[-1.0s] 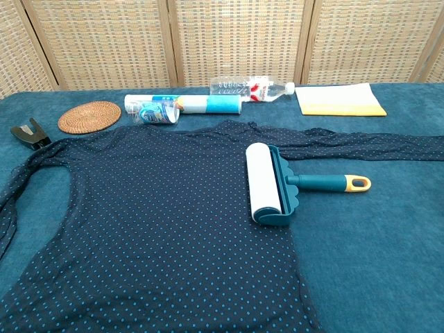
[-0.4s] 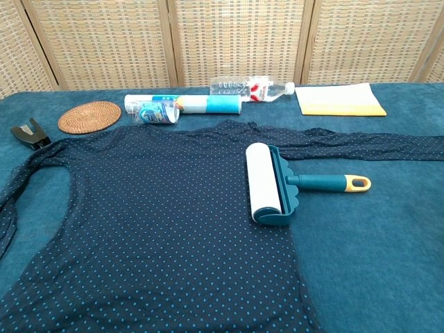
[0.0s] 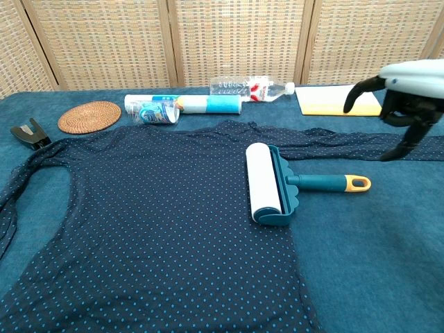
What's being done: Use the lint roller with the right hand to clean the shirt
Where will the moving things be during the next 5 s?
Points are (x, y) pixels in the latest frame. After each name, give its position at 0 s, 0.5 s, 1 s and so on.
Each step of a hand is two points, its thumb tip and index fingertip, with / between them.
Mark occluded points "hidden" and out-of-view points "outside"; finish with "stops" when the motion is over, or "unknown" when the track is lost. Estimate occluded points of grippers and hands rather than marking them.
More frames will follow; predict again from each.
teal lint roller with white roll: (286, 184) (286, 184) (286, 184) (286, 184) (286, 183) (273, 159) (253, 137) (236, 154) (203, 187) (181, 223) (193, 219)
right robot hand: (382, 159)/(345, 112) (330, 179)/(314, 157) (327, 191)/(312, 171) (325, 194)/(312, 176) (323, 186)/(313, 171) (311, 147)/(298, 135) (285, 112)/(271, 103) (258, 124)/(243, 117) (222, 155)/(207, 147) (198, 187)/(181, 180) (209, 184)/(192, 176)

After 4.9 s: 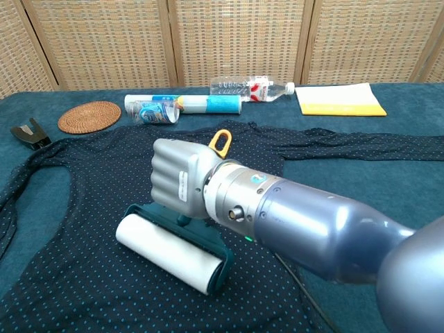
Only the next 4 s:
teal lint roller with white roll: (180, 232) (241, 169) (239, 173) (208, 211) (200, 224) (244, 186) (272, 168) (275, 170) (275, 170)
right robot hand: (197, 196)/(180, 188) (257, 137)/(242, 130) (255, 143)/(240, 136) (226, 182)/(209, 175) (219, 196)/(202, 188) (262, 160)/(246, 152) (296, 142)/(256, 119) (346, 130)/(287, 80) (417, 125)/(382, 64)

